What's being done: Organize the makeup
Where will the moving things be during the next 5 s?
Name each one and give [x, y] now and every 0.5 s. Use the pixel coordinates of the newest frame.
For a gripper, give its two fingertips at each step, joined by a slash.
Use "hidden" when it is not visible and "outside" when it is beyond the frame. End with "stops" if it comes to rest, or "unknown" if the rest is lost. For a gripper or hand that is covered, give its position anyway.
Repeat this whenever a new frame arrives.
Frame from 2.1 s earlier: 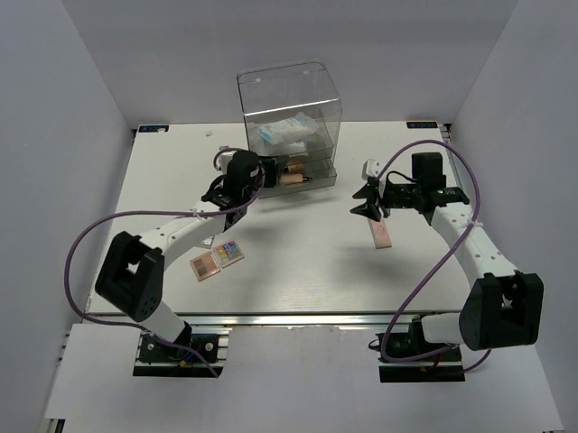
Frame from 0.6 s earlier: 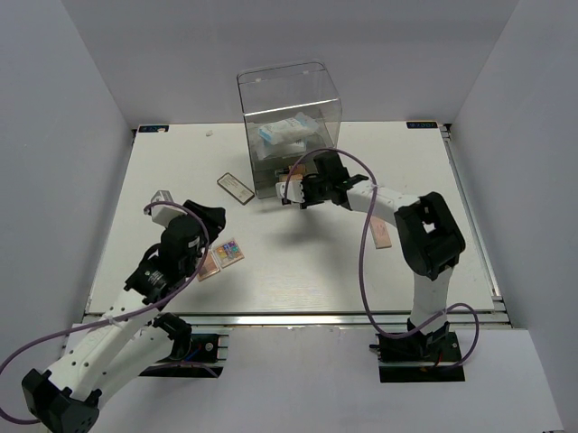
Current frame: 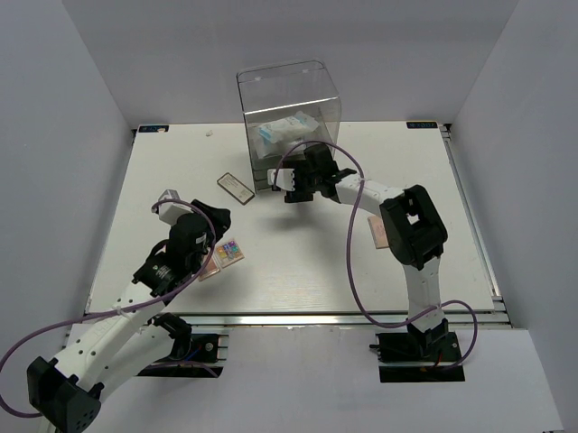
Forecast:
clear lower drawer: [292, 169] [292, 169] [292, 169] [292, 169] [292, 169] [292, 169] [292, 168] [292, 167] [292, 170] [294, 183] [296, 187]
robot's left gripper: [216, 220]/[227, 210] [220, 221]/[229, 211] [237, 218]/[239, 216] [274, 199]/[279, 189] [289, 179]/[291, 169] [289, 179]/[291, 171] [288, 181]/[290, 173] [290, 174]/[291, 173] [291, 178]/[292, 177] [295, 194]/[295, 192] [299, 203]/[300, 197]
robot's right gripper: [295, 192]/[294, 170] [296, 192]/[296, 177] [316, 186]/[320, 175] [345, 177]/[355, 165] [357, 172]/[363, 167] [360, 169]/[367, 164] [360, 169]/[367, 164] [360, 171]/[367, 165] [360, 175]/[367, 170] [359, 182]/[369, 173] [360, 192]/[374, 182]

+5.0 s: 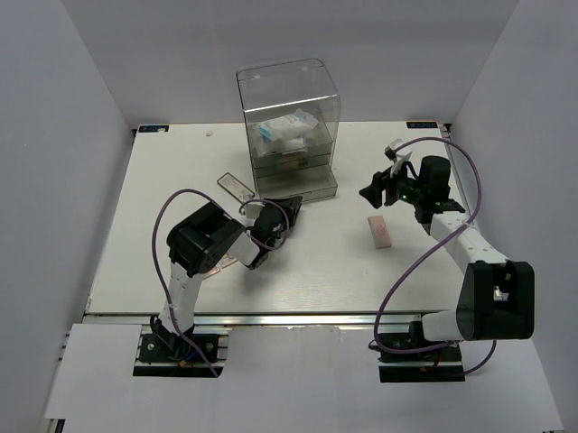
pink rectangular palette: [379, 232] [379, 232] [379, 232] [379, 232] [379, 232] [381, 231] [370, 220] [314, 193] hidden hidden [307, 184]
robot's left gripper: [299, 202]/[300, 197] [299, 206]/[301, 194] [292, 215]/[300, 203] [261, 214]/[281, 202] [225, 230]/[246, 215] [223, 232]/[244, 217] [224, 234]/[245, 219] [222, 235]/[242, 219] [219, 236]/[239, 220] [216, 240]/[235, 222] [207, 244]/[230, 227]
robot's right gripper: [360, 191]/[374, 181] [365, 208]/[385, 197] [373, 223]/[396, 216] [376, 226]/[400, 223] [368, 232]/[393, 228] [374, 228]/[387, 225] [363, 222]/[374, 215] [312, 197]/[314, 181] [302, 184]/[302, 169] [303, 185]/[305, 161] [302, 201]/[310, 173]

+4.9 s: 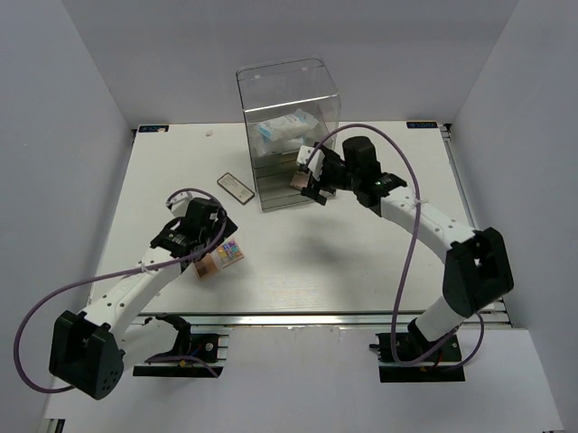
multicolored eyeshadow palette: [228, 253] [228, 253] [228, 253] [228, 253] [228, 253] [228, 253] [229, 252] [230, 250] [233, 246] [240, 240] [274, 197]
robot's left gripper: [209, 245]/[231, 227] [212, 252]/[237, 238] [217, 254]/[242, 243] [217, 251]/[242, 241] [216, 253]/[241, 242] [213, 258]/[238, 246] [217, 257]/[241, 245] [218, 257]/[242, 245] [220, 251]/[243, 240] [227, 247]/[247, 237] [264, 195]/[282, 184]
robot's right gripper: [301, 191]/[309, 163] [307, 225]/[315, 199] [311, 222]/[320, 197] [314, 219]/[324, 195] [314, 218]/[325, 194] [314, 217]/[325, 193] [315, 217]/[325, 193] [316, 216]/[327, 192] [318, 214]/[329, 191] [323, 210]/[336, 187] [331, 198]/[346, 175]

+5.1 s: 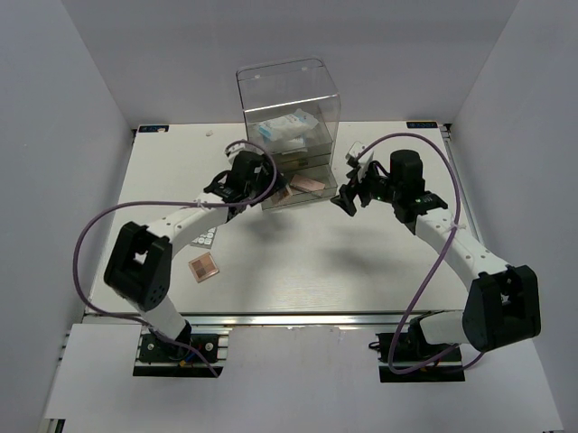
white palette with round pans: [203, 235] [203, 235] [203, 235] [203, 235] hidden [203, 235] [203, 235] [203, 235] [203, 235] [203, 235] [218, 224]
robot's left gripper: [266, 192]/[284, 181] [271, 178]/[290, 168] [269, 181]/[289, 172] [269, 184]/[292, 173] [254, 185]/[278, 174] [206, 220]/[229, 203] [178, 227]/[200, 205] [157, 243]/[179, 219] [151, 256]/[172, 230] [154, 258]/[175, 232] [164, 265]/[184, 240]
robot's right gripper: [331, 198]/[346, 176] [335, 198]/[351, 175] [336, 197]/[352, 175] [335, 198]/[351, 175] [331, 215]/[341, 190] [298, 241]/[302, 216] [233, 239]/[244, 218] [208, 247]/[220, 225] [201, 245]/[213, 223] stops

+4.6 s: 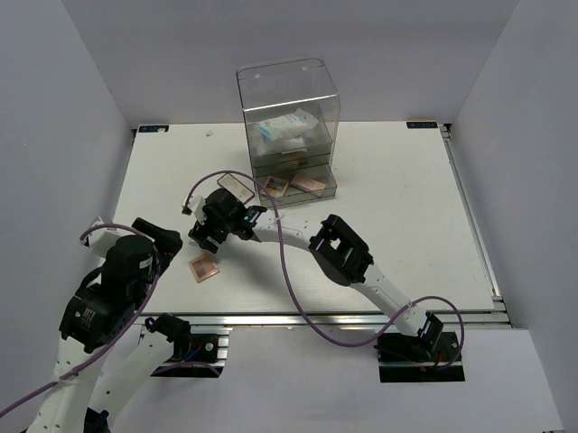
white palette with round pans: [203, 235] [223, 221] [249, 202] [290, 173] [294, 181] [296, 186] stops
square brown eyeshadow palette: [203, 267] [203, 267] [203, 267] [203, 267] [203, 267] [203, 267] [204, 266] [210, 260] [246, 220] [272, 194] [278, 188]
robot's left gripper: [154, 258]/[176, 232] [166, 267]/[187, 242] [179, 270]/[200, 246] [188, 271]/[210, 250] [187, 276]/[210, 255] [187, 285]/[211, 266] [193, 272]/[217, 257] [196, 267]/[215, 255] [231, 224]/[249, 213] [269, 191]/[285, 180] [265, 182]/[282, 172]
robot's right gripper: [201, 247]/[210, 226] [208, 242]/[216, 223] [244, 213]/[254, 194] [291, 180]/[309, 169] [289, 187]/[309, 176] [306, 189]/[322, 174] [309, 197]/[322, 179] [314, 194]/[327, 177] [323, 188]/[338, 173] [331, 186]/[346, 170] [334, 190]/[349, 175]

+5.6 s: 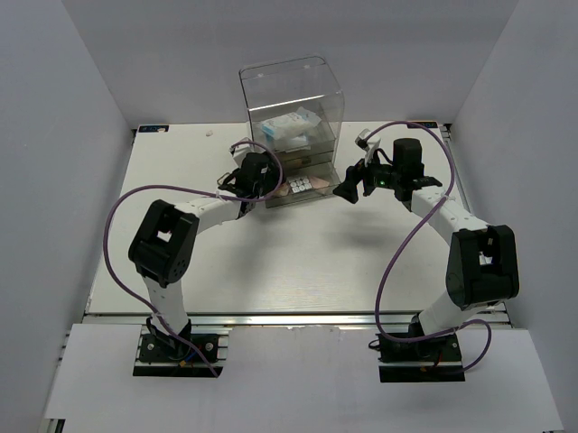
slim dark-rimmed palette: [236, 189] [236, 189] [236, 189] [236, 189] [236, 189] [234, 190] [225, 205] [238, 222] [273, 207] [292, 188] [294, 190]
robot's left gripper: [264, 184]/[283, 174] [269, 183]/[289, 174] [271, 186]/[277, 183] [221, 197]/[240, 178] [224, 189]/[244, 174] [223, 198]/[242, 185] [218, 212]/[231, 203] [227, 228]/[241, 220] [262, 211]/[278, 218] [287, 171]/[298, 184] [282, 166]/[298, 187]
robot's right gripper: [334, 190]/[348, 175] [334, 191]/[348, 175] [333, 194]/[347, 177] [333, 197]/[346, 179] [334, 202]/[347, 185] [334, 202]/[347, 185] [335, 200]/[348, 182] [335, 200]/[348, 181] [343, 194]/[358, 176] [351, 195]/[366, 177] [353, 198]/[368, 180]

